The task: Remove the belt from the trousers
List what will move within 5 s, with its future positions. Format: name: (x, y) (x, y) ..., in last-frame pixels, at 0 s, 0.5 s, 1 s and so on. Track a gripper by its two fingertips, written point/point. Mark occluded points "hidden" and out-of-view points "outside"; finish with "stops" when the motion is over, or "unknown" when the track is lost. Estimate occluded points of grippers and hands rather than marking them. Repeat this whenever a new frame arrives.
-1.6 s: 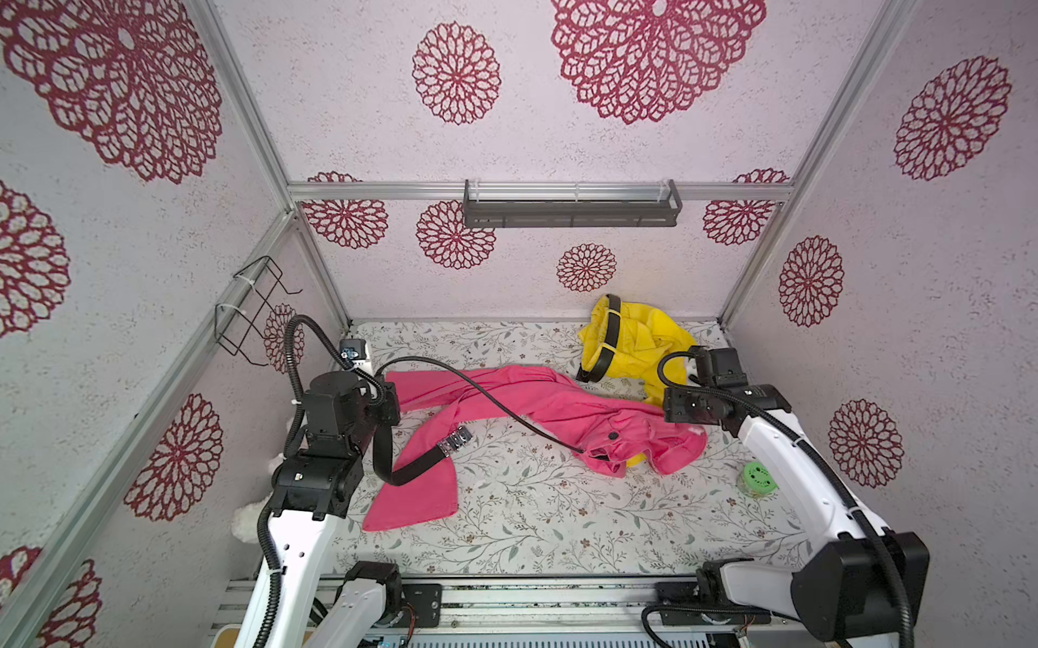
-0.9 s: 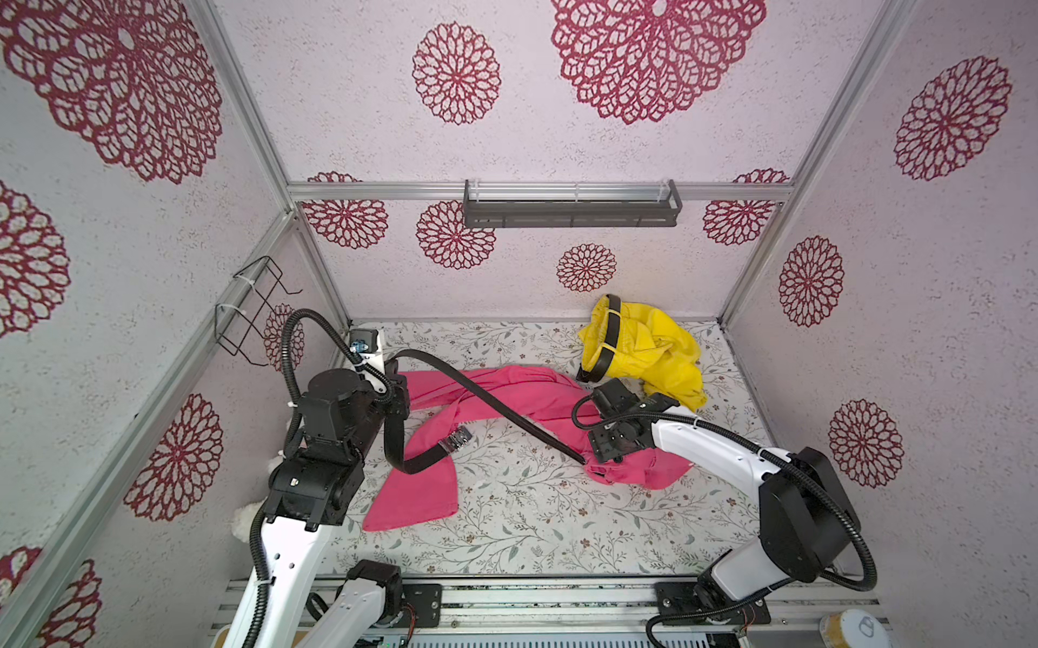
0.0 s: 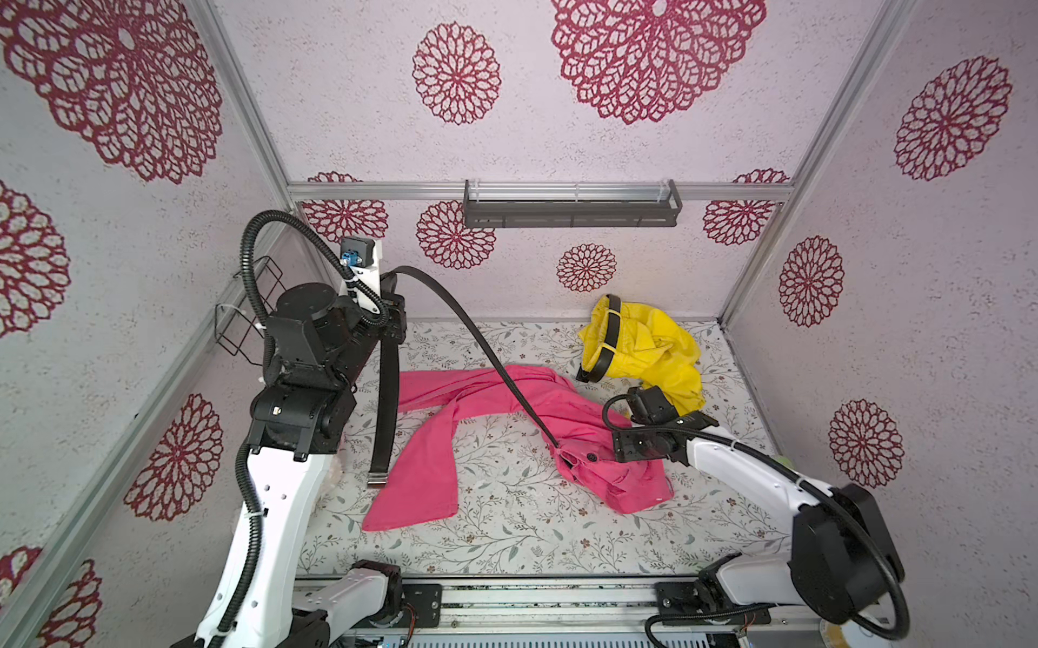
black belt with silver buckle: (441, 360) (448, 355) (453, 350) (449, 339) (449, 344) (452, 376) (460, 401) (489, 402) (514, 414) (522, 410) (526, 411)
robot's left gripper: (391, 277)/(393, 277) (417, 281)/(419, 281) (415, 271)/(417, 271) (391, 248)/(393, 248) (397, 248)/(398, 248) (390, 327)/(392, 327) (415, 355)/(443, 359) (473, 371)/(513, 370) (525, 398)/(561, 394) (512, 414)/(545, 405) (557, 384)/(594, 382)
robot's right gripper: (616, 448)/(648, 445) (578, 480)/(609, 465) (575, 475)/(591, 465) (579, 470)/(582, 469) (578, 477)/(582, 475) (601, 492)/(604, 491) (598, 487)/(601, 484) (600, 481)/(603, 479) (601, 478)/(604, 475) (613, 471)/(616, 469) (611, 473)/(615, 471)

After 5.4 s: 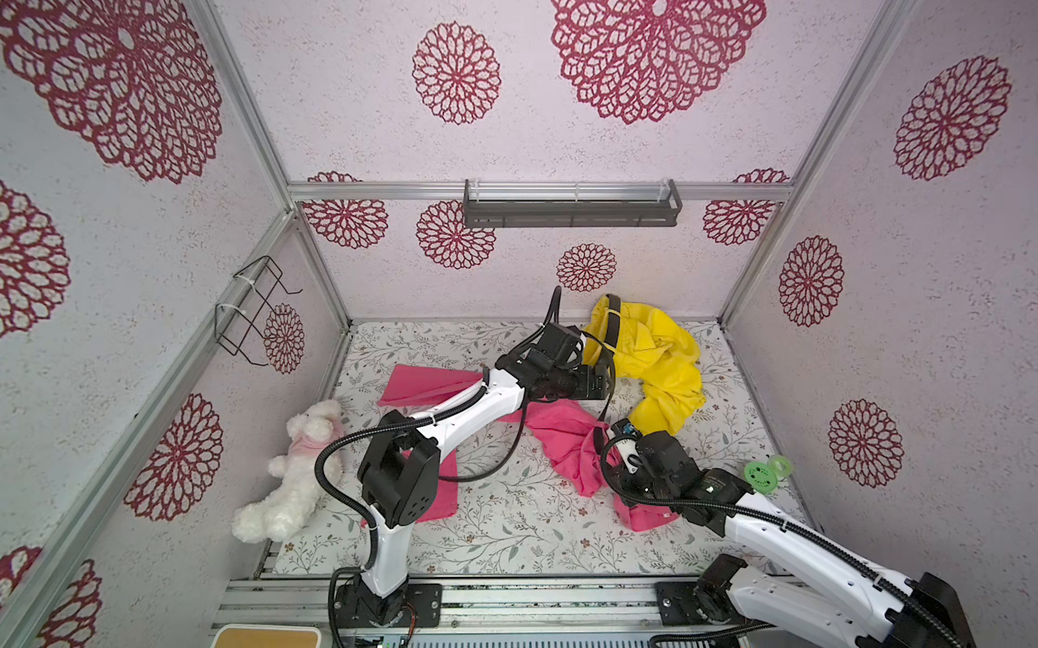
pink trousers: (514, 439) (513, 439) (508, 437) (506, 436) (517, 432) (501, 427) (474, 407) (463, 406) (455, 408) (446, 406) (423, 403)
black belt with silver buckle: (529, 413) (525, 414) (507, 417) (488, 413) (466, 407) (445, 407) (428, 414) (440, 409) (455, 402) (453, 395) (437, 386)
robot's left gripper: (578, 390)/(614, 388) (609, 385)/(610, 385) (561, 363)/(562, 363) (519, 363)/(520, 362) (455, 320)/(456, 319) (466, 325)/(467, 324) (409, 340)/(410, 340) (434, 339)/(435, 338) (464, 360)/(500, 356) (534, 401)/(562, 399) (475, 378)/(498, 369)
robot's right gripper: (611, 473)/(614, 471) (611, 475)/(614, 473) (599, 469)/(613, 462) (603, 468)/(605, 467) (643, 456)/(646, 456) (603, 408)/(606, 408) (487, 319)/(491, 317) (502, 339)/(530, 330) (572, 351)/(605, 347) (598, 371)/(633, 368) (622, 391)/(658, 392)

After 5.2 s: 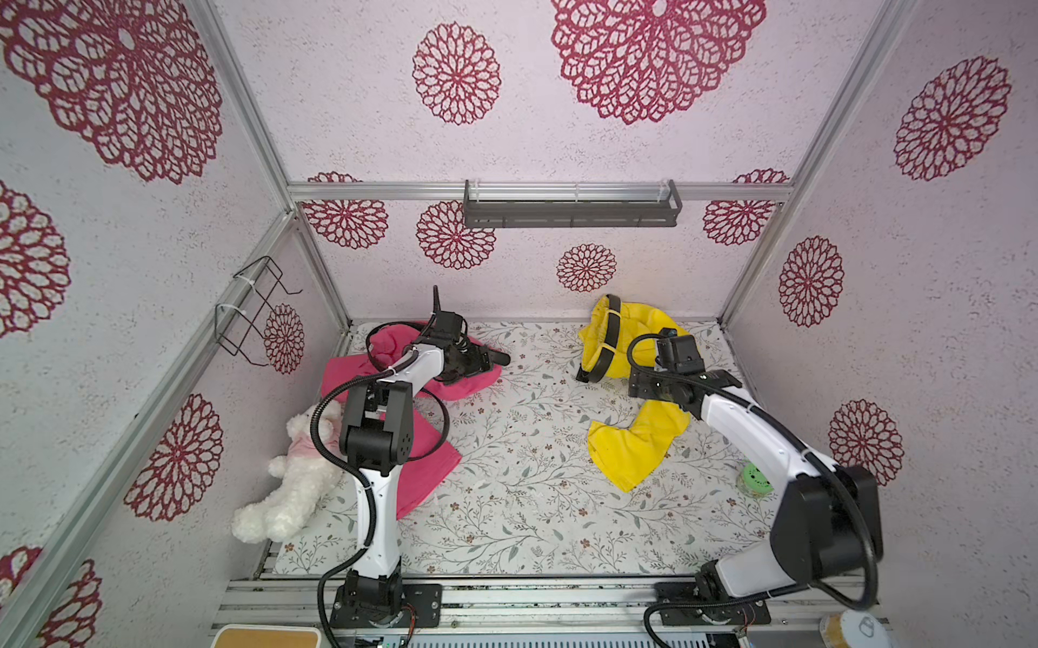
yellow trousers: (644, 381) (644, 381) (642, 386) (641, 386) (639, 387) (622, 411) (604, 434) (594, 439) (590, 431) (585, 427) (590, 394)
black belt: (603, 340) (603, 341) (603, 353) (605, 353) (605, 360) (598, 412) (591, 465) (588, 478) (587, 464) (585, 458) (591, 376)
robot's left gripper: (465, 376)/(494, 365) (496, 391)/(533, 384) (487, 404)/(523, 397) (486, 407)/(522, 400) (482, 404)/(519, 396) (440, 379)/(479, 366) (450, 379)/(490, 371) (495, 403)/(533, 403) (528, 385)/(563, 389) (545, 401)/(553, 403) (514, 300)/(517, 300)
robot's right gripper: (629, 380)/(664, 384) (588, 322)/(620, 322) (611, 349)/(626, 347) (618, 353)/(640, 351) (617, 357)/(619, 357) (583, 329)/(585, 327) (589, 397)/(592, 395) (553, 364)/(576, 349) (601, 416)/(638, 411) (600, 456)/(626, 460) (650, 301)/(653, 301)

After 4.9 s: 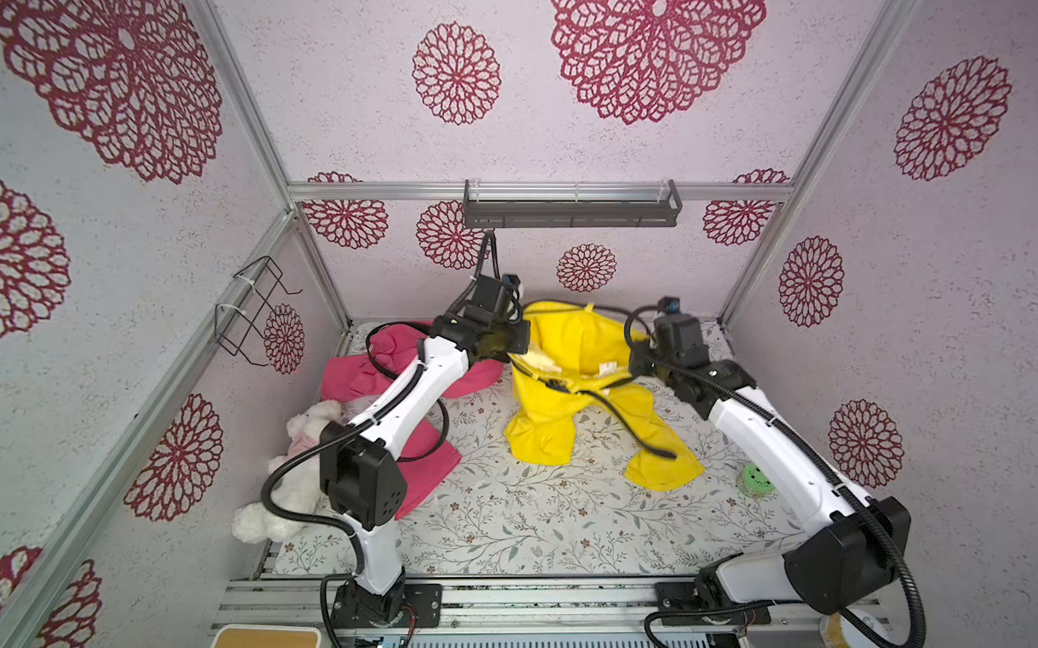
yellow trousers: (590, 389) (588, 413) (587, 430) (587, 425) (587, 421) (586, 420) (583, 421) stops
black belt: (590, 369) (591, 401) (595, 438) (594, 431) (594, 425) (591, 423) (585, 422) (577, 423) (576, 422) (576, 416) (576, 411)
robot's left gripper: (520, 335)/(523, 335) (506, 368)/(509, 368) (487, 406)/(527, 409) (527, 450)/(561, 476) (540, 457)/(557, 495) (543, 479)/(544, 480) (533, 452)/(533, 454) (527, 452)/(528, 453) (524, 445)/(526, 448) (497, 399)/(532, 433) (528, 407)/(561, 429)
robot's right gripper: (641, 350)/(644, 351) (631, 302)/(635, 301) (606, 412)/(609, 411) (603, 399)/(606, 398) (602, 399)/(605, 398) (604, 399)/(621, 395) (607, 411)/(636, 388) (576, 460)/(589, 421) (572, 450)/(573, 433) (581, 435)/(586, 416) (582, 426)/(589, 407)

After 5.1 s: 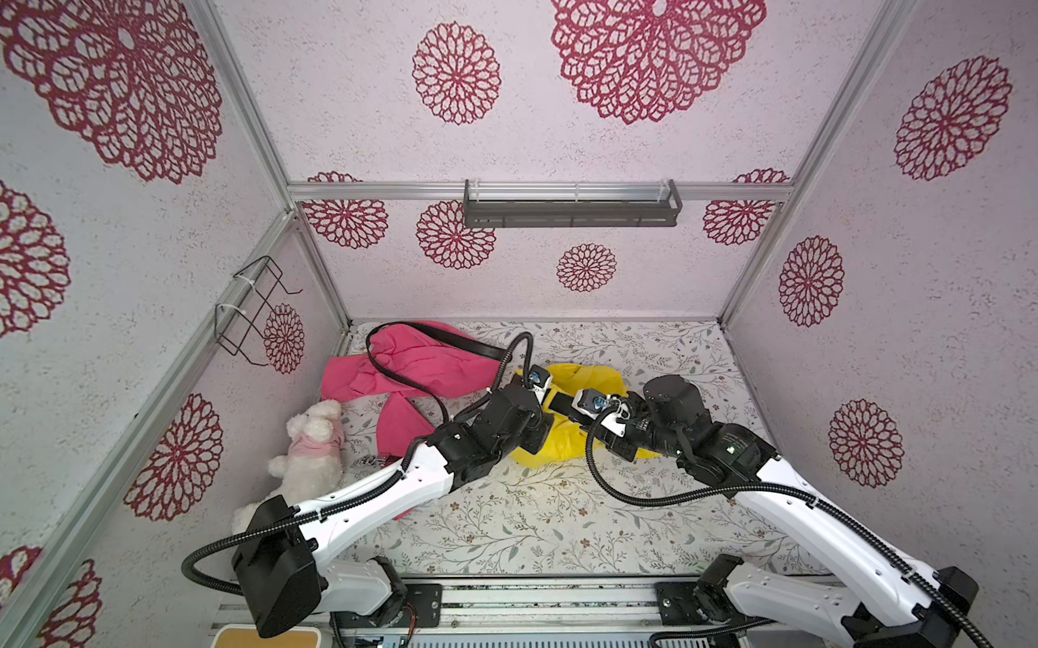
yellow trousers: (577, 416) (574, 418) (574, 421) (579, 423) (577, 427) (570, 431) (568, 431) (567, 431) (565, 431) (562, 434) (559, 437)
robot's left gripper: (528, 405)/(551, 417) (507, 403)/(518, 405) (506, 381)/(546, 410) (532, 361)/(564, 396) (543, 390)/(544, 391) (536, 401)/(537, 402) stops
robot's right gripper: (582, 426)/(590, 408) (588, 425)/(596, 407) (586, 414)/(594, 397) (585, 416)/(591, 399) (585, 410)/(592, 395) (571, 433)/(584, 402) (556, 423)/(576, 386) (552, 413)/(563, 393) (561, 412)/(571, 395) (573, 417)/(582, 400) (573, 416)/(581, 401)

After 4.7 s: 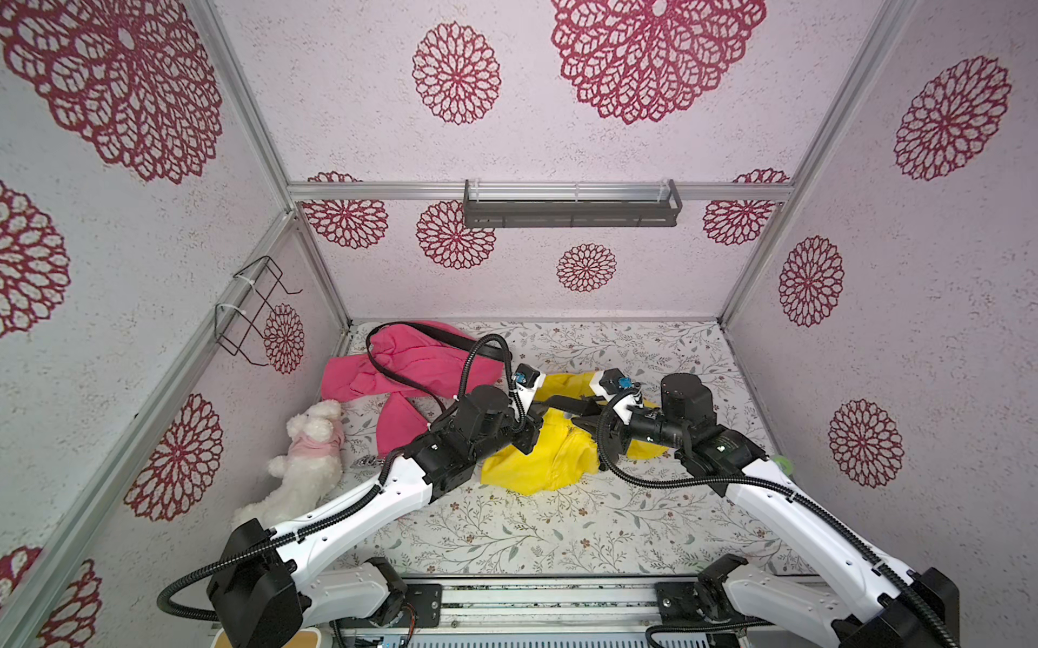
robot's left gripper: (539, 406)/(540, 407) (536, 401)/(537, 401) (518, 397)/(520, 398) (518, 397)/(519, 397) (517, 397)/(518, 397) (514, 403)/(515, 404) (515, 405)/(516, 406) (514, 405)/(516, 406) (508, 405)/(510, 405) (493, 396)/(495, 396) (486, 395)/(515, 404)
robot's right gripper: (577, 417)/(585, 401) (567, 413)/(580, 396) (559, 415)/(584, 386) (539, 405)/(567, 370) (546, 388)/(551, 383) (549, 406)/(558, 392) (536, 414)/(554, 377) (535, 417)/(548, 389) (539, 414)/(545, 397) (553, 409)/(561, 392) (561, 405)/(569, 388)

